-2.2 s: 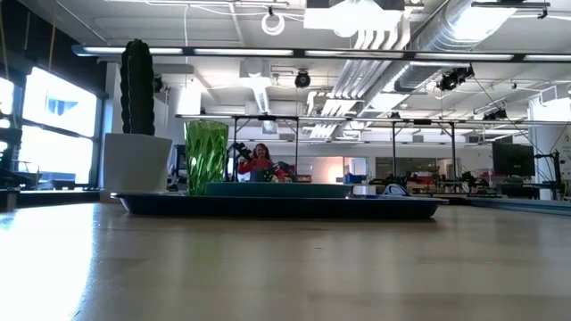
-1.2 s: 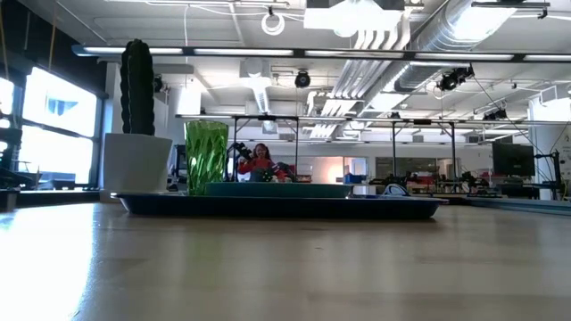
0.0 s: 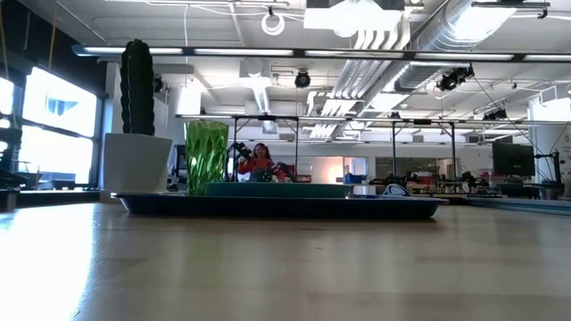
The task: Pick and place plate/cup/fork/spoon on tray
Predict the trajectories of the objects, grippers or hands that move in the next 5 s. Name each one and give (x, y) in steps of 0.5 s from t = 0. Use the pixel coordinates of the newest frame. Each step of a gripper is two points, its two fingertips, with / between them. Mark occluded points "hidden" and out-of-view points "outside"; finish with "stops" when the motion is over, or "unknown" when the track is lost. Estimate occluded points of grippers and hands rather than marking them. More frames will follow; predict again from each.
fork with wooden handle: hidden (186, 4) (199, 18) (200, 25) (202, 32) (222, 34) (236, 40) (240, 42) (240, 44) (238, 48) (247, 36)
robot's left gripper: outside outside outside outside (206, 4)/(206, 4) outside (237, 4)/(237, 4) (241, 6)/(241, 6) (240, 7)/(240, 6) (242, 5)/outside (240, 1)/outside
robot's right gripper: outside outside/(195, 5) (234, 63)/(252, 78) (231, 66)/(252, 84) (207, 26)/(228, 43) (211, 24)/(232, 35) (221, 26)/(242, 34) (228, 26)/(238, 30) (230, 28)/(233, 29) (230, 30)/(232, 31) (236, 24)/(238, 25)

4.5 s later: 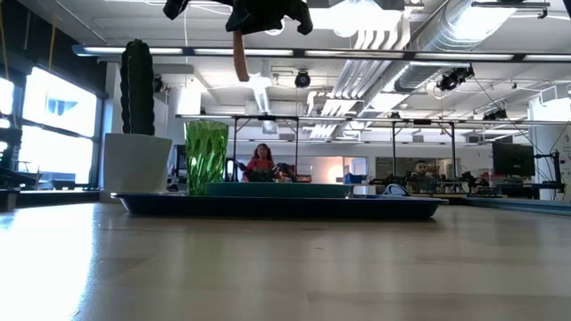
fork with wooden handle: (238, 48) (247, 36) (262, 26) (282, 16) (327, 30) (352, 78) (377, 133) (385, 155) (388, 169) (390, 183) (391, 192)
robot's left gripper: (242, 5)/outside (240, 1)/outside (238, 3)/outside outside outside outside outside outside stops
robot's right gripper: (230, 30)/(232, 31) (236, 24)/(238, 25) (248, 12)/(250, 13) (273, 3)/(275, 4) (318, 23)/(320, 23) (346, 76)/(348, 76) (371, 139)/(374, 139) (377, 158)/(380, 159) (379, 183)/(382, 183) (384, 199)/(387, 199) (385, 199)/(388, 199)

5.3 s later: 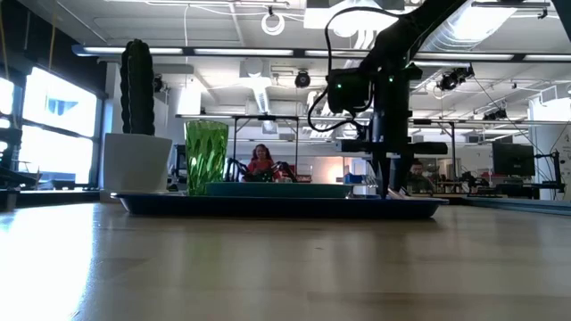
robot's left gripper: outside outside outside outside outside outside (141, 8)/(143, 1) (152, 38)/(150, 27) (145, 56)/(142, 46) (147, 90)/(143, 81) (146, 92)/(143, 87)
robot's right gripper: (385, 199)/(387, 199) (387, 209)/(390, 209) (384, 209)/(392, 209) (383, 209)/(393, 208) (383, 193)/(392, 193) (339, 146)/(348, 147) (301, 67)/(309, 69) (290, 30)/(296, 34) outside/(271, 5) outside outside

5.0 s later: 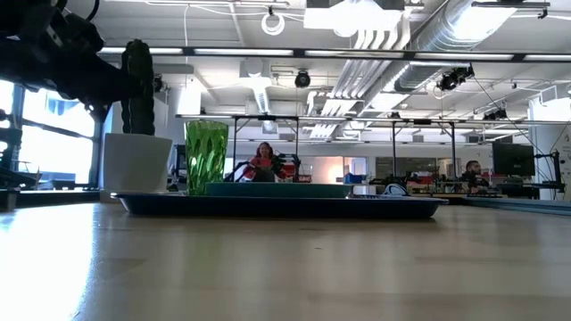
robot's right gripper: outside (356, 5)/(358, 9) (393, 43)/(394, 49) (429, 73)/(428, 80) (446, 70)/(443, 78) (440, 92)/(438, 99) stops

